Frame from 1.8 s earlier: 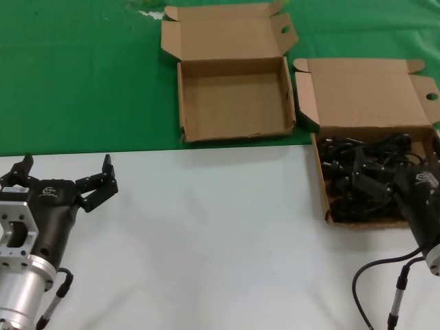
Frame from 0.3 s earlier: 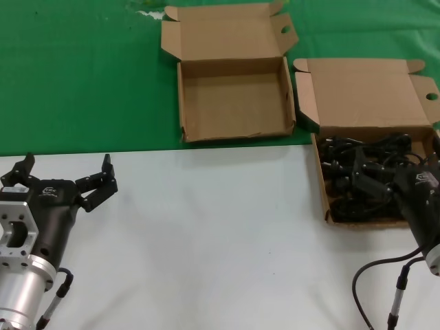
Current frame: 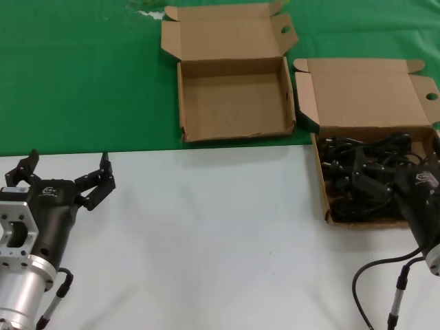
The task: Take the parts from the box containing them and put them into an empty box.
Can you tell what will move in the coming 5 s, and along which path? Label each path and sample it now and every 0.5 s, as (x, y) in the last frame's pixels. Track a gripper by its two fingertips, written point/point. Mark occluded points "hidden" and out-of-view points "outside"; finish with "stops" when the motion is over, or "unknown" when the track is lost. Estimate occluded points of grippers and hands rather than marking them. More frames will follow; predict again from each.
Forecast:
bundled black power cord: (379, 176) (379, 176) (379, 176) (379, 176) (379, 176) (379, 176) (378, 175) (377, 174) (377, 170) (379, 160) (378, 139)
robot's left gripper: (35, 152)/(103, 153) (46, 148)/(96, 149) (61, 145)/(83, 145) (70, 144)/(76, 144) stops
robot's right gripper: (361, 149)/(435, 139) (359, 151)/(431, 141) (350, 162)/(416, 131) (360, 192)/(398, 131) (393, 207)/(396, 135) (413, 208)/(404, 141) (410, 198)/(404, 137) (403, 193)/(399, 144) (398, 176)/(396, 149) (400, 166)/(399, 157) (398, 144)/(398, 135)

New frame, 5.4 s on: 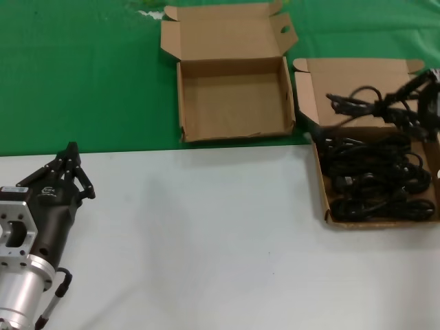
bundled black power cord: (371, 111) (334, 85) (298, 87) (264, 92) (237, 97) stops
robot's left gripper: (71, 144)/(75, 144) (71, 144)/(75, 144) (71, 144)/(75, 144) (71, 144)/(75, 144) (71, 144)/(75, 144) (71, 144)/(75, 144) (71, 144)/(75, 144) (71, 144)/(75, 144) (70, 144)/(76, 144) (65, 144)/(80, 144) (52, 146)/(92, 147)
robot's right gripper: (381, 114)/(381, 105) (343, 88)/(343, 78) (286, 75)/(286, 65) (247, 91)/(246, 82) (244, 98)/(243, 90) (247, 95)/(246, 84) (247, 98)/(246, 70) (254, 84)/(261, 35) (264, 82)/(279, 17) (269, 96)/(298, 34) (282, 110)/(326, 59)

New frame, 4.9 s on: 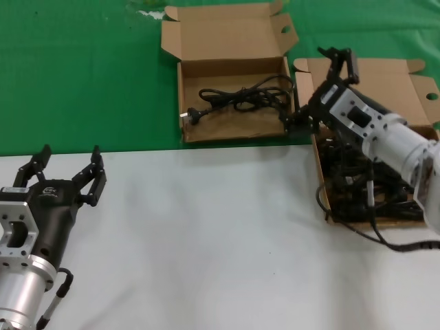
robot's left gripper: (57, 145)/(87, 146) (40, 150)/(100, 151) (32, 153)/(106, 155) stops
robot's right gripper: (278, 107)/(318, 52) (297, 121)/(351, 78) (324, 134)/(388, 106) (357, 147)/(429, 135) (364, 149)/(437, 140) stops

